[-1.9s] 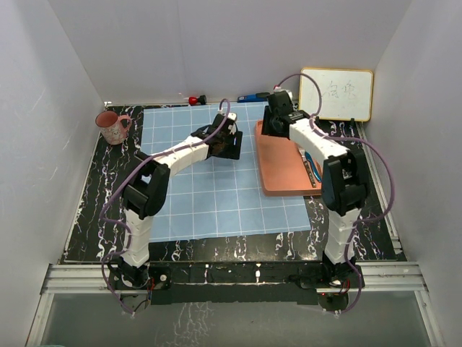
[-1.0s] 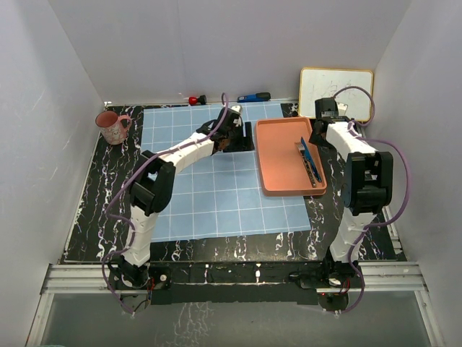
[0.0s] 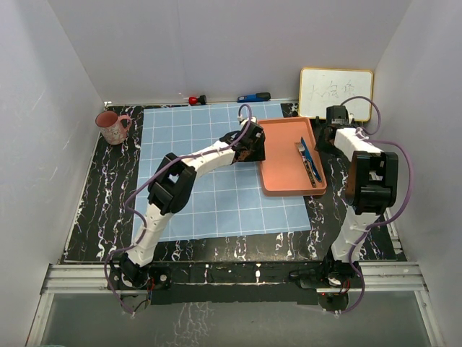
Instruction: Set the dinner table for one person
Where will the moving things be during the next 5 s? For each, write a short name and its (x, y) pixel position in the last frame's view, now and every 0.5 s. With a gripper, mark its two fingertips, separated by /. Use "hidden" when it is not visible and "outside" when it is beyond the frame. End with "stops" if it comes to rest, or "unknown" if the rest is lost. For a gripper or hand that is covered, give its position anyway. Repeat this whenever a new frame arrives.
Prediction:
salmon rectangular tray: (290, 156) (289, 156) (289, 157) (288, 161) (287, 164) (286, 161) (283, 156) (260, 150) (234, 150) (220, 151) (221, 154)
silver fork: (306, 165) (305, 165) (305, 166) (303, 170) (302, 173) (302, 171) (298, 166) (276, 161) (252, 160) (239, 161) (240, 162)
blue knife: (311, 159) (310, 160) (310, 161) (310, 164) (310, 167) (310, 164) (306, 160) (285, 158) (259, 158) (246, 157) (246, 159)
robot's left gripper: (250, 158)/(262, 157) (252, 159)/(265, 158) (259, 157)/(262, 157) (260, 157)/(262, 157) (260, 157)/(262, 157) (261, 152)/(262, 153) (255, 150)/(256, 150) (230, 144)/(232, 144) (203, 150)/(204, 150) (189, 155)/(191, 154) (191, 156)/(193, 156)
robot's right gripper: (321, 152)/(334, 155) (319, 151)/(331, 155) (316, 146)/(328, 151) (313, 154)/(324, 157) (318, 160)/(320, 161) (319, 156)/(321, 157) (315, 151)/(317, 152) (290, 142)/(292, 142) (259, 141)/(261, 141) (245, 142)/(247, 142) (246, 143)/(248, 143)

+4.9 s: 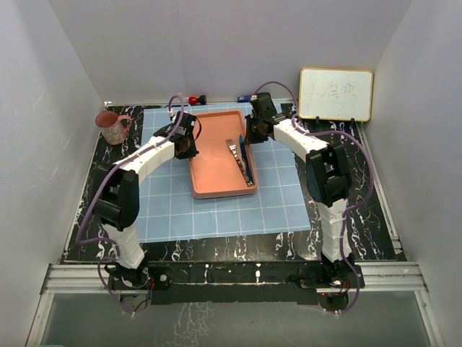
robot's left gripper: (190, 156)/(192, 155) (194, 162)/(196, 162) (194, 162)/(196, 162) (186, 162)/(203, 159) (194, 129)/(211, 128) (207, 127)/(223, 129) (205, 128)/(220, 131) (203, 129)/(218, 132) (199, 126)/(215, 128) (199, 127)/(216, 130) (197, 130)/(214, 132)
robot's right gripper: (245, 142)/(248, 142) (248, 148)/(250, 148) (248, 148)/(250, 148) (239, 143)/(254, 144) (236, 139)/(251, 139) (226, 167)/(241, 165) (219, 189)/(232, 183) (220, 200)/(233, 192) (224, 199)/(234, 188) (220, 198)/(226, 184) (216, 196)/(221, 183)

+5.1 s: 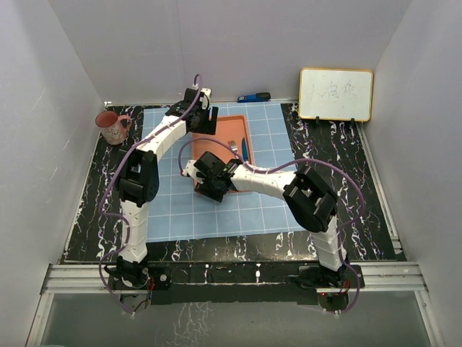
salmon rectangular tray: (222, 153) (250, 161) (249, 161) (243, 155) (231, 144) (241, 138) (246, 140) stops
silver fork: (238, 162) (248, 171) (253, 176) (244, 172) (232, 165) (236, 158) (240, 157) stops
blue knife: (247, 160) (254, 167) (262, 173) (252, 172) (240, 165) (242, 160) (246, 158) stops
robot's left gripper: (197, 129)/(214, 131) (189, 134)/(202, 134) (166, 156)/(168, 156) (170, 162)/(171, 162) (168, 158)/(170, 157) (162, 151)/(170, 149) (159, 153)/(171, 149) (175, 155)/(185, 150) (205, 156)/(215, 150) (198, 151)/(208, 146) (203, 151)/(205, 150)
robot's right gripper: (216, 196)/(221, 183) (218, 188)/(219, 186) (217, 188)/(219, 186) (205, 175)/(207, 173) (192, 159)/(194, 158) (199, 146)/(202, 145) (195, 145)/(208, 140) (202, 129)/(219, 123) (252, 113)/(270, 112) (251, 129)/(268, 127) (258, 127)/(275, 125)

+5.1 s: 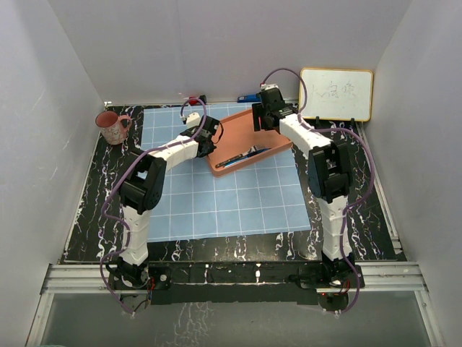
salmon rectangular tray: (247, 140) (247, 140) (247, 141) (247, 141) (245, 139) (238, 138) (225, 144) (215, 150) (216, 154) stops
silver fork: (240, 157) (240, 157) (240, 157) (239, 157) (236, 157) (228, 157) (213, 163) (204, 169) (205, 172) stops
blue knife: (246, 158) (246, 158) (246, 158) (246, 158) (243, 158) (235, 160) (220, 166) (210, 172) (211, 175) stops
robot's left gripper: (203, 151)/(205, 150) (203, 151)/(205, 150) (203, 151)/(205, 150) (203, 151)/(205, 150) (200, 150)/(202, 150) (195, 141)/(197, 140) (178, 145)/(180, 145) (169, 155)/(171, 155) (171, 158)/(173, 157) stops
robot's right gripper: (260, 127)/(277, 124) (275, 125)/(291, 123) (277, 125)/(288, 123) (279, 125)/(282, 125) (278, 128)/(281, 128) (278, 125)/(281, 124) (262, 138)/(265, 138) (254, 144)/(257, 144) (255, 146)/(258, 146) (256, 151)/(258, 150) (256, 151)/(259, 151)

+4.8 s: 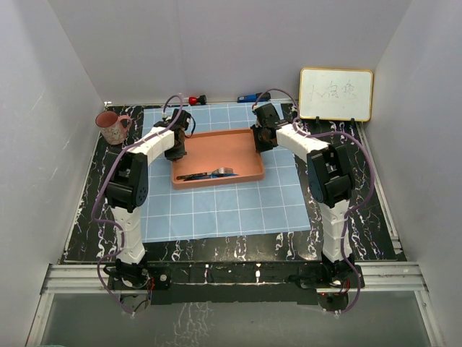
robot's left gripper: (173, 160)/(175, 159) (174, 158)/(175, 158) (172, 157)/(180, 156) (171, 156)/(183, 154) (171, 157)/(183, 155) (171, 157)/(183, 155) (171, 157)/(183, 155) (166, 158)/(189, 154) (161, 142)/(186, 137) (166, 131)/(191, 127) (167, 137)/(193, 134)
robot's right gripper: (256, 151)/(259, 151) (256, 152)/(259, 151) (252, 153)/(258, 152) (250, 153)/(258, 152) (248, 146)/(257, 145) (249, 149)/(256, 147) (248, 153)/(258, 151) (250, 155)/(273, 152) (252, 128)/(279, 129) (230, 113)/(258, 109) (221, 151)/(245, 141)

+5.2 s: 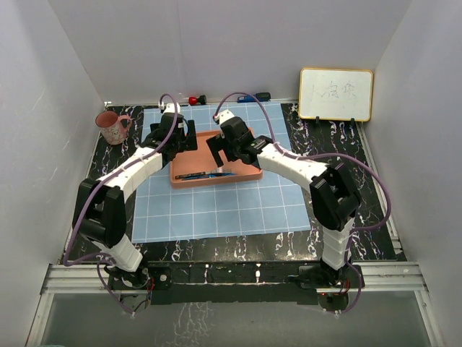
silver fork: (204, 173) (204, 173) (204, 173) (204, 173) (204, 173) (204, 173) (205, 168) (206, 160) (222, 146) (231, 141) (232, 140)
robot's left gripper: (167, 144)/(192, 142) (168, 146)/(193, 143) (171, 148)/(195, 146) (180, 156)/(194, 154) (185, 157)/(186, 157) (185, 157)/(186, 157) (185, 157)/(186, 157) (185, 155)/(187, 155) (181, 156)/(183, 156) stops
robot's right gripper: (218, 158)/(240, 146) (212, 176)/(231, 159) (214, 172)/(233, 155) (216, 170)/(235, 154) (216, 175)/(234, 158) (212, 174)/(230, 160) (216, 167)/(222, 163) (223, 160)/(226, 157) (243, 152)/(246, 150) (244, 148)/(252, 145) (232, 156)/(240, 152)

